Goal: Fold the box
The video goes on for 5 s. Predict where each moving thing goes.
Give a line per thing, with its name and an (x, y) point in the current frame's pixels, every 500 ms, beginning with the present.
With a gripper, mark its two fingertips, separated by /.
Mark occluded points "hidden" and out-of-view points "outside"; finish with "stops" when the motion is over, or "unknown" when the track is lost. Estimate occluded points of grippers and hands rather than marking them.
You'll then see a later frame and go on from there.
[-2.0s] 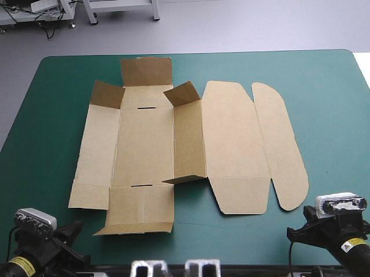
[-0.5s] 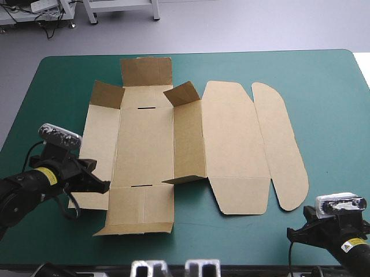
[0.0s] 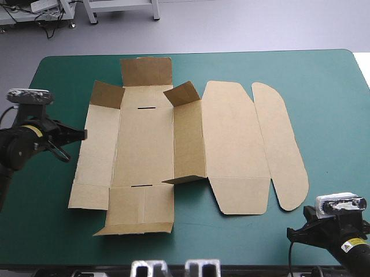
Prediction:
brown cardboard box: (188, 148) (188, 148) (188, 148) (188, 148) (189, 148) (190, 148) (192, 147) (202, 138) (213, 170) (215, 179) (218, 183)
left gripper: (56, 124)/(58, 128) (40, 145)/(40, 149) (56, 150)/(55, 155) (77, 153)/(63, 161) (94, 156)/(75, 164) (105, 161)/(92, 165) (109, 163)/(105, 165) (124, 119)/(121, 121) (162, 125)/(161, 122) (174, 130)/(173, 126) (181, 131)/(180, 127)
right gripper: (305, 209)/(308, 206) (305, 209)/(308, 206) (305, 209)/(308, 206) (305, 209)/(308, 206) (305, 209)/(308, 206) (305, 209)/(308, 206) (305, 209)/(308, 206) (305, 209)/(308, 206) (312, 205)/(315, 202) (337, 158)/(339, 156) (330, 103)/(333, 101)

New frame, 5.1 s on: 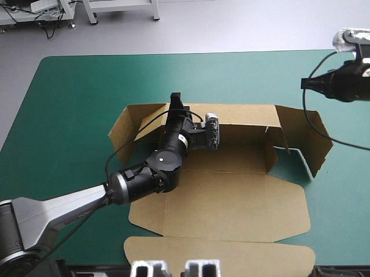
brown cardboard box: (219, 184) (219, 184) (217, 184) (213, 185) (213, 184) (214, 184) (215, 183) (216, 182) (215, 180) (214, 178) (215, 176)
left gripper: (182, 130)/(182, 127) (182, 130)/(181, 127) (181, 129)/(180, 126) (180, 129)/(180, 126) (181, 130)/(180, 126) (182, 130)/(181, 126) (183, 129)/(182, 126) (183, 129)/(182, 125) (183, 128)/(182, 124) (183, 125)/(183, 122) (184, 118)/(184, 115)
right gripper: (327, 91)/(330, 89) (302, 89)/(305, 89) (289, 111)/(292, 112) (284, 130)/(286, 132) (275, 143)/(278, 145) (269, 143)/(274, 144) (263, 144)/(271, 143) (260, 144)/(269, 142) (260, 146)/(269, 143) (258, 143)/(268, 140) (257, 136)/(267, 133)

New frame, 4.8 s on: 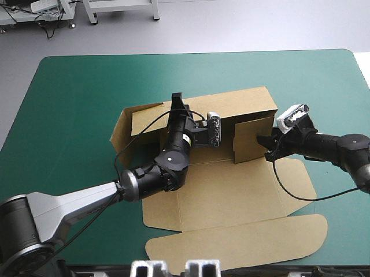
brown cardboard box: (214, 176) (215, 176) (215, 175) (215, 174) (215, 172) (216, 169) (217, 166) (217, 166) (218, 175) stops
left gripper: (184, 119)/(184, 116) (184, 116)/(184, 112) (185, 114)/(184, 110) (188, 120)/(189, 104) (171, 117)/(172, 99) (127, 104)/(128, 94) (83, 91)/(84, 90) (57, 105)/(58, 107) (69, 123)/(71, 126) (70, 121)/(71, 124) (73, 120)/(74, 123)
right gripper: (257, 138)/(267, 135) (259, 132)/(267, 129) (264, 124)/(269, 122) (265, 124)/(270, 122) (267, 121)/(272, 120) (270, 117)/(275, 116) (274, 112)/(278, 112) (275, 109)/(279, 109) (248, 112)/(254, 111) (253, 91)/(265, 91) (248, 99)/(257, 98)

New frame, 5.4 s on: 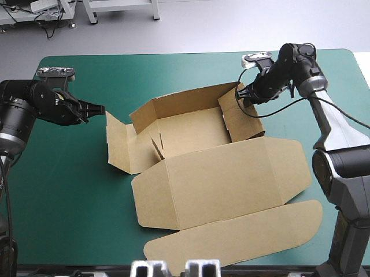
brown cardboard box: (217, 175) (216, 174) (205, 156) (195, 136) (187, 123) (186, 121) (193, 118) (186, 118) (180, 119) (173, 125) (171, 141)
left gripper: (76, 119)/(77, 122) (75, 119)/(76, 122) (57, 109)/(57, 112) (54, 97)/(54, 101) (72, 86)/(72, 90) (87, 79)/(87, 83) (103, 73)/(103, 77) (116, 77)/(116, 81) (118, 80)/(118, 84) (116, 87)/(115, 91) (114, 97)/(111, 101)
right gripper: (245, 105)/(251, 103) (241, 109)/(249, 107) (248, 89)/(254, 88) (257, 67)/(262, 67) (261, 53)/(266, 53) (255, 51)/(260, 51) (252, 50)/(257, 50) (236, 52)/(241, 52) (232, 54)/(237, 54) (226, 60)/(230, 60) (220, 72)/(225, 72)

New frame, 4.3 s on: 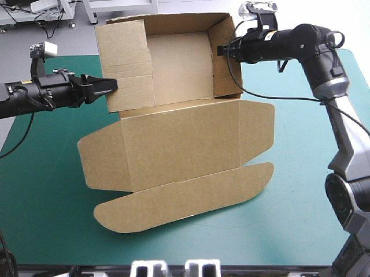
brown cardboard box: (174, 118) (172, 134) (170, 150) (168, 166) (173, 178) (178, 190) (180, 195) (182, 193) (185, 190) stops
left gripper: (117, 83)/(116, 87) (115, 93)/(112, 97) (113, 104)/(108, 107) (112, 114)/(104, 117) (125, 124)/(118, 126) (138, 133)/(133, 134) (143, 137)/(138, 138) (149, 137)/(138, 136) (158, 136)/(138, 133) (146, 116)/(132, 115) (133, 97)/(127, 98)
right gripper: (228, 55)/(232, 55) (222, 67)/(227, 67) (217, 79)/(222, 79) (212, 91)/(217, 91) (219, 109)/(224, 109) (226, 127)/(231, 127) (228, 134)/(234, 134) (225, 132)/(235, 132) (219, 131)/(238, 129) (220, 114)/(234, 112) (221, 96)/(231, 95)

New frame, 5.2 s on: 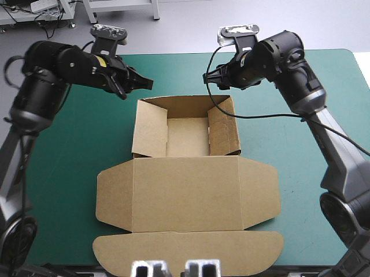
brown cardboard box: (187, 190) (187, 190) (187, 190) (222, 180) (264, 167) (287, 164) (290, 164) stops
left gripper: (128, 88)/(124, 91) (101, 139)/(99, 142) (74, 190)/(75, 193) (69, 209)/(71, 212) (70, 221)/(71, 225) (66, 224)/(68, 227) (62, 220)/(65, 223) (66, 214)/(68, 217) (72, 210)/(74, 213) (75, 216)/(78, 219) (75, 219)/(78, 221)
right gripper: (221, 88)/(229, 88) (223, 106)/(234, 105) (225, 123)/(239, 121) (265, 119)/(276, 118) (314, 111)/(320, 111) (344, 117)/(351, 117) (352, 113)/(365, 113) (348, 119)/(358, 118) (333, 153)/(337, 151) (308, 214)/(310, 211) (308, 215)/(310, 212)

